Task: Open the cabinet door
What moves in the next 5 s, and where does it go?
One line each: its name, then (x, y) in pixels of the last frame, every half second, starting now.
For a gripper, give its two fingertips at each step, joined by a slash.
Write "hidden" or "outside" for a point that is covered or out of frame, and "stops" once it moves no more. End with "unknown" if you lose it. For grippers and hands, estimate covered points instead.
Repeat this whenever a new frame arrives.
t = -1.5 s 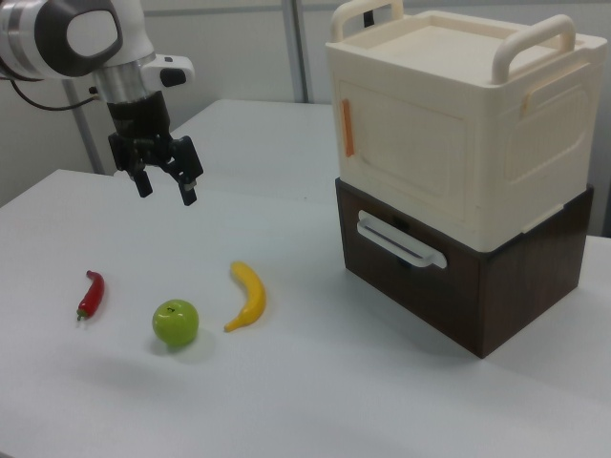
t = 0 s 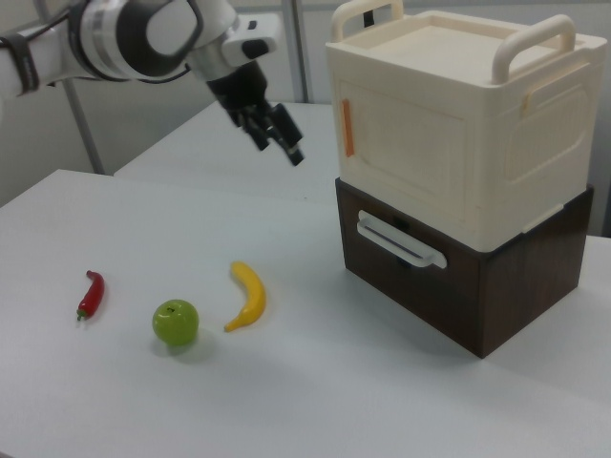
cream cabinet door with orange handle: (402, 151) (402, 151) (402, 151) (402, 151) (402, 151) (402, 151) (401, 151) (400, 152) (396, 154) (391, 156) (386, 159)
black robot gripper: (264, 147)/(298, 162) (293, 139)/(327, 151) (320, 132)/(352, 142) (330, 133)/(353, 139) (335, 136)/(352, 141) (338, 137)/(350, 141) (337, 136)/(348, 139) (332, 131)/(345, 135) (316, 111)/(337, 118) (300, 91)/(329, 102) (286, 80)/(322, 93)

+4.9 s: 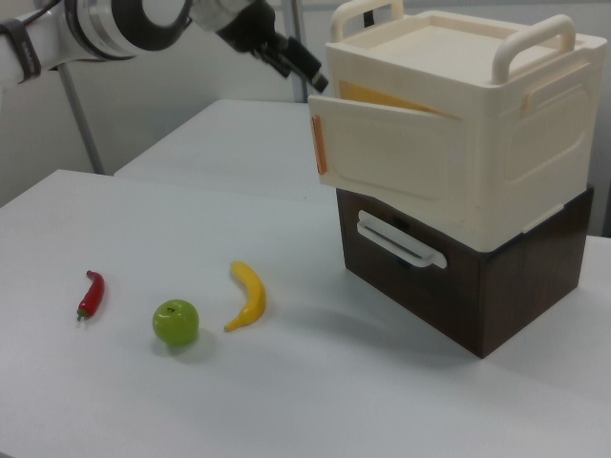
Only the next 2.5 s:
cream cabinet door with orange handle: (388, 157) (382, 165) (376, 173) (370, 181) (390, 200) (407, 215)
black robot gripper: (287, 75)/(323, 89) (281, 98)/(320, 106) (275, 120)/(317, 123) (268, 142)/(314, 140) (226, 153)/(271, 156) (192, 161)/(235, 169)

